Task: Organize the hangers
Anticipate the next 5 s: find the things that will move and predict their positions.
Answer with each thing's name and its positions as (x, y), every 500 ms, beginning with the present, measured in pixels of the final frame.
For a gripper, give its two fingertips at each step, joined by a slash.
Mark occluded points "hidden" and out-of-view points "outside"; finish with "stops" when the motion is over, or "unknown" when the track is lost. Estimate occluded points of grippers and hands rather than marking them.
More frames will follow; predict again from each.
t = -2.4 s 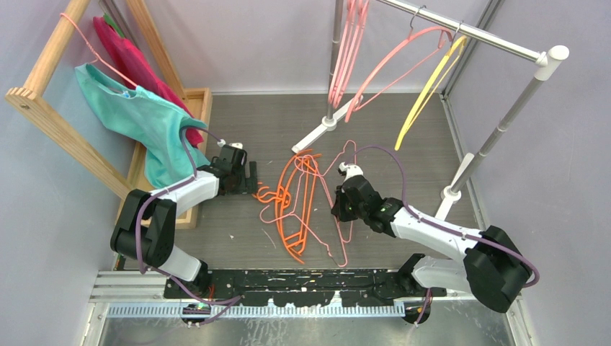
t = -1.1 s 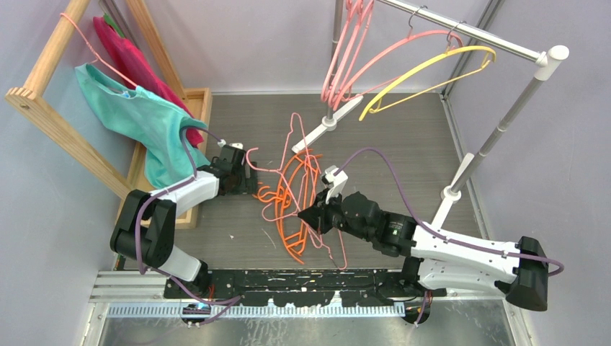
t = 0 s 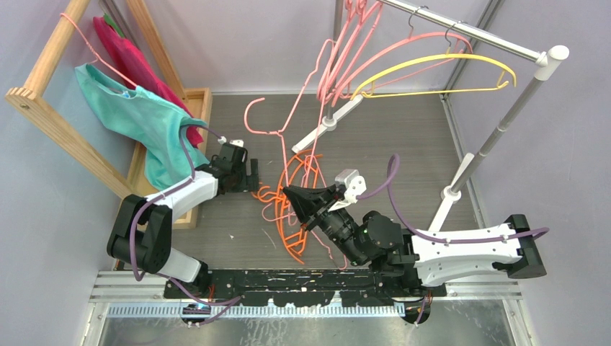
pink wire hanger: (297, 132) (316, 91) (319, 76) (332, 62) (342, 49) (345, 46) (350, 46) (353, 46) (355, 51) (368, 59) (369, 58)
robot's right gripper: (285, 187)/(285, 186) (303, 127)/(304, 126) (288, 115)/(289, 115) (303, 96)/(304, 97) (320, 67)/(320, 67) (321, 65)/(321, 65) (329, 60)/(330, 60) (333, 50)/(336, 57) (330, 50)/(340, 66) (346, 61)/(362, 78) (342, 77)/(365, 91)

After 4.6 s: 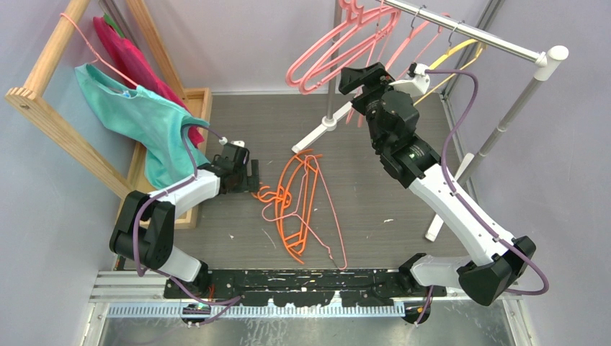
pink arched hanger: (405, 62) (410, 60) (404, 65) (403, 69) (409, 72) (408, 72) (414, 72) (421, 73) (449, 78) (447, 90) (444, 93)
yellow hanger: (435, 78) (435, 80) (434, 84) (435, 86) (441, 88) (444, 88) (460, 91) (472, 95) (474, 105) (479, 107) (480, 108)
robot's right gripper: (345, 69)/(364, 86) (345, 78)/(370, 93) (360, 65)/(383, 77) (357, 45)/(384, 55) (352, 40)/(387, 48) (371, 27)/(408, 38) (405, 19)/(440, 35) (442, 30)/(472, 55) (460, 46)/(486, 74) (445, 46)/(481, 65) (419, 53)/(460, 55)

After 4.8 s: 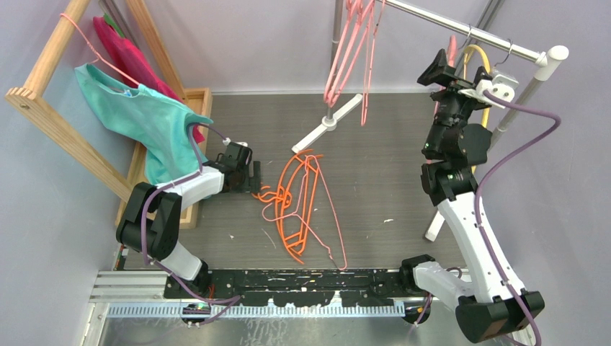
pink wire hanger: (313, 211) (313, 211) (313, 211) (313, 211) (313, 211) (315, 211) (306, 190) (332, 153) (359, 119) (369, 92) (381, 71)
robot's right gripper: (444, 50)/(481, 66) (395, 52)/(433, 45) (282, 147)/(305, 127) (306, 225)/(322, 208) (311, 243)/(325, 230) (316, 241)/(323, 235) (316, 229)/(316, 229) (315, 204)/(315, 203) (344, 168)/(344, 168) (351, 128)/(351, 128) (350, 102)/(351, 102)

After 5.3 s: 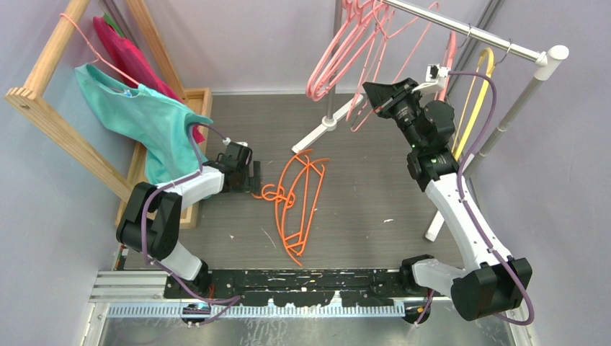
pink wire hanger: (390, 59) (387, 52) (377, 55) (388, 61) (388, 61) (387, 61) (387, 61) (384, 61) (381, 61) (384, 62) (378, 63)
robot's right gripper: (365, 84)/(365, 84) (371, 73)/(371, 73) (368, 75)/(375, 81) (378, 84)/(390, 89) (401, 94)/(403, 95) (467, 93)/(467, 93) (473, 89)/(473, 90) (501, 87)/(501, 88) (515, 82)/(515, 82) (517, 71)/(517, 71) (505, 59)/(505, 59)

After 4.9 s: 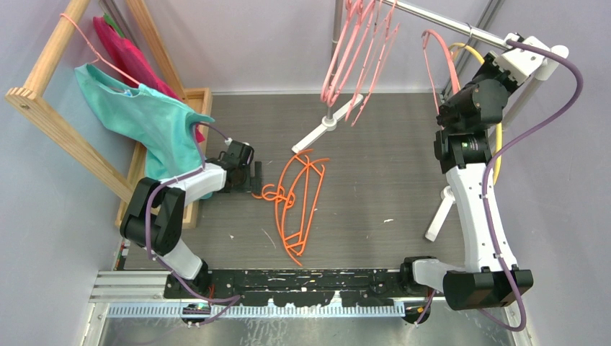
pink wire hanger: (366, 58) (363, 57) (365, 57) (357, 59) (354, 58) (352, 57) (350, 55) (349, 54) (348, 52) (348, 50) (350, 48)
pink wire hanger: (378, 63) (376, 62) (379, 61) (365, 61) (360, 60) (359, 58) (356, 56) (356, 55) (355, 52) stops
pink arched hanger: (447, 92) (442, 87) (428, 77) (377, 66) (362, 62) (363, 58) (362, 56) (362, 52) (362, 49) stops
yellow hanger: (481, 108) (461, 97) (440, 84) (384, 72) (368, 66) (370, 61) (368, 57) (368, 54) (368, 50) stops
robot's left gripper: (231, 191)/(257, 190) (231, 191)/(257, 190) (231, 190)/(256, 190) (230, 190)/(256, 190) (231, 190)/(256, 189) (231, 190)/(257, 189) (231, 190)/(257, 189) (232, 190)/(257, 190) (228, 181)/(255, 180) (224, 173)/(252, 171) (222, 170)/(250, 167)
robot's right gripper: (521, 63)/(521, 63) (483, 54)/(483, 54) (452, 40)/(452, 40) (388, 31)/(388, 31) (369, 23)/(369, 23) (368, 33)/(385, 35) (389, 61)/(416, 65) (343, 132)/(366, 129) (292, 200)/(309, 193) (279, 220)/(293, 214) (285, 218)/(287, 218)

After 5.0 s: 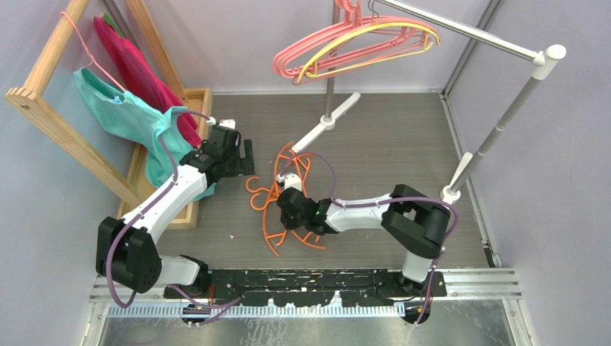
orange plastic hanger: (291, 197) (346, 160) (395, 95) (415, 67) (404, 52) (406, 46) (403, 48) (382, 56) stops
robot's right gripper: (284, 219)/(285, 218) (324, 187)/(326, 187) (368, 107)/(369, 108) (385, 71)/(385, 71) (375, 62)/(375, 63) (378, 54)/(378, 55) (379, 52)/(379, 53) (381, 69)/(388, 81) (307, 166)/(326, 167) (261, 194)/(281, 189) (264, 212)/(280, 208)

